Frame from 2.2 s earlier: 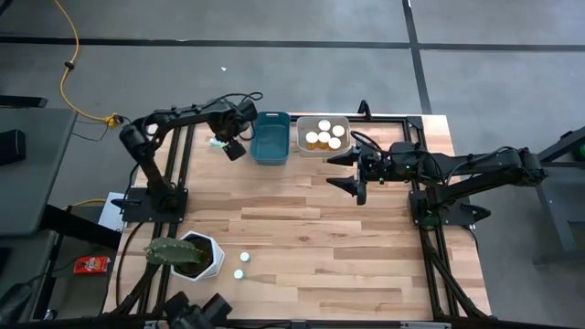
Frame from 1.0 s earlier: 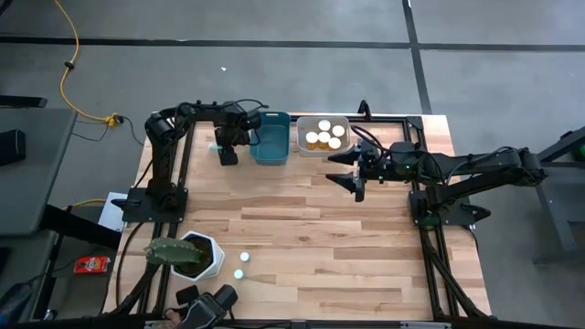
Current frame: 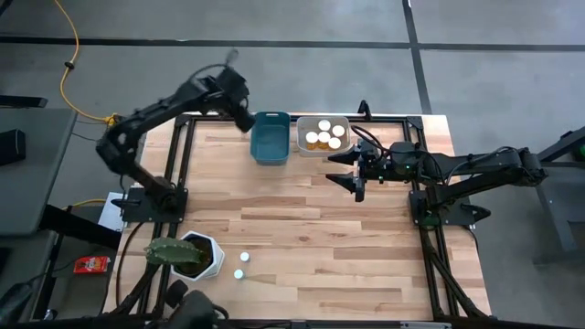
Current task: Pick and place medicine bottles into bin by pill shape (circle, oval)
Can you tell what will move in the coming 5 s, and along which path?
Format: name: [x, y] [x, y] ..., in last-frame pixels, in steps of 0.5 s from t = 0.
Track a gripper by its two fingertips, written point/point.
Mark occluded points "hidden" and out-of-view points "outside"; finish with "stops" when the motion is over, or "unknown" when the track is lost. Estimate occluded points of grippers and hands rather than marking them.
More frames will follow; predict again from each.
small clear medicine bottle: hidden [275, 110] [293, 141] [298, 150] [300, 141] [301, 136] [301, 135] [302, 133] [315, 127] [325, 139] hidden
robot's left gripper: [239, 110]/[243, 114] [277, 110]/[281, 113] [294, 141]/[295, 139] [299, 147]/[298, 142] [300, 135]/[300, 130] [301, 131]/[300, 126] [301, 132]/[300, 127] [301, 127]/[300, 123] [298, 113]/[296, 111] [279, 90]/[280, 103] [223, 92]/[225, 108]
robot's right gripper: [326, 176]/[328, 159] [326, 176]/[328, 160] [312, 179]/[315, 158] [301, 163]/[301, 142] [298, 152]/[301, 131] [297, 145]/[301, 128] [298, 140]/[301, 132] [300, 137]/[302, 131] [311, 125]/[315, 118] [323, 143]/[326, 138] [293, 152]/[296, 147]

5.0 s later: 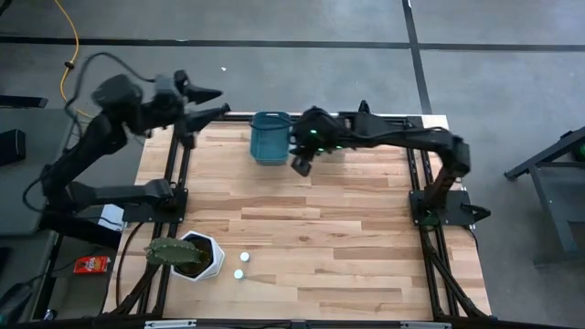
robot's left gripper: [223, 92]/[225, 108] [228, 119]/[227, 131] [249, 133]/[248, 146] [256, 135]/[254, 148] [255, 135]/[253, 148] [256, 135]/[254, 149] [266, 141]/[265, 155] [275, 167]/[275, 181] [263, 223]/[261, 239] [252, 247]/[250, 262] [246, 248]/[245, 263]
robot's right gripper: [293, 152]/[296, 147] [281, 142]/[284, 138] [280, 148]/[283, 144] [279, 149]/[285, 144] [288, 147]/[293, 139] [325, 168]/[328, 161] [347, 166]/[347, 157] [347, 166]/[347, 157] [346, 168]/[347, 159] stops

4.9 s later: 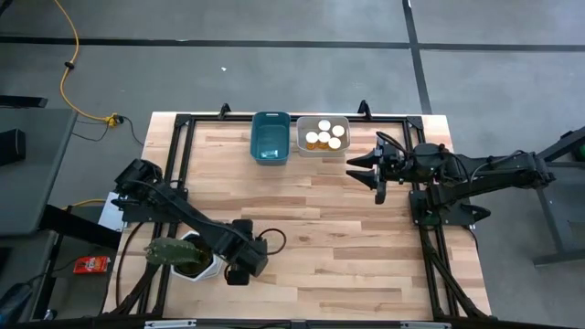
small bottle with purple pills: hidden hidden hidden [263, 171] [294, 131] hidden [295, 147] [298, 139] [300, 134] hidden hidden
robot's left gripper: [247, 248]/[246, 263] [245, 248]/[244, 261] [247, 248]/[246, 255] [264, 170]/[266, 177] [293, 128]/[296, 134] [302, 134]/[304, 140] [294, 142]/[297, 149] [295, 141]/[298, 147] [298, 128]/[302, 134] [299, 134]/[302, 139] [299, 133]/[303, 140]
robot's right gripper: [346, 171]/[346, 163] [346, 172]/[346, 163] [346, 172]/[346, 163] [346, 172]/[346, 164] [346, 168]/[347, 160] [345, 164]/[347, 157] [331, 168]/[333, 160] stops

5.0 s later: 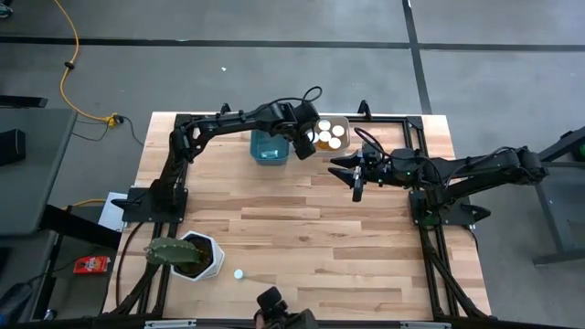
robot's left gripper: [299, 133]/[303, 140] [296, 126]/[301, 135] [294, 144]/[298, 157] [270, 200]/[272, 212] [255, 219]/[254, 232] [244, 258]/[240, 271] [238, 269]/[235, 283] [241, 266]/[240, 280] [239, 268]/[237, 281] [240, 268]/[239, 280] [242, 255]/[241, 262]

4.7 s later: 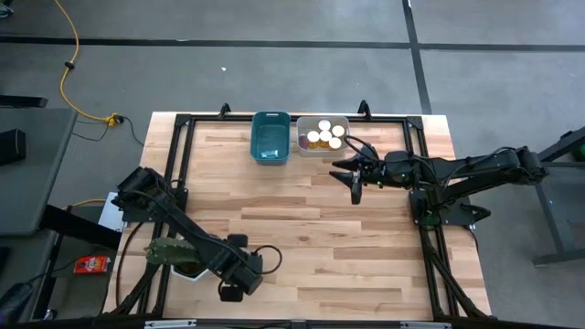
small white-capped medicine bottle: hidden [261, 193] hidden hidden hidden [276, 146] stops
robot's left gripper: [240, 268]/[240, 275] [252, 220]/[252, 228] [264, 108]/[267, 114] [265, 136]/[269, 141] [268, 137]/[271, 142] [270, 137]/[275, 144] [281, 110]/[289, 118] [287, 129]/[288, 144] [271, 144]/[271, 158] [254, 178]/[254, 179] [235, 187]/[235, 187]

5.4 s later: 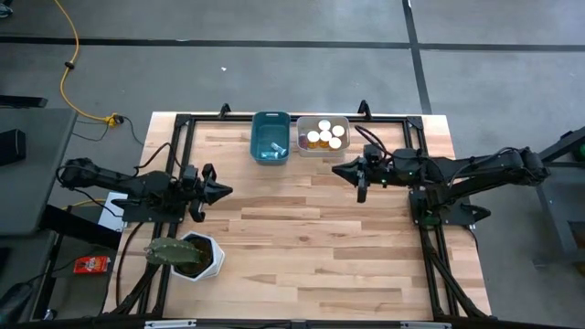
robot's left gripper: [233, 191]/[233, 191] [233, 192]/[233, 192] [233, 192]/[233, 192] [233, 193]/[233, 193] [233, 195]/[233, 195] [228, 202]/[228, 202] stops
robot's right gripper: [331, 169]/[331, 168] [359, 174]/[359, 174] [374, 186]/[374, 186] [366, 194]/[366, 194] stops

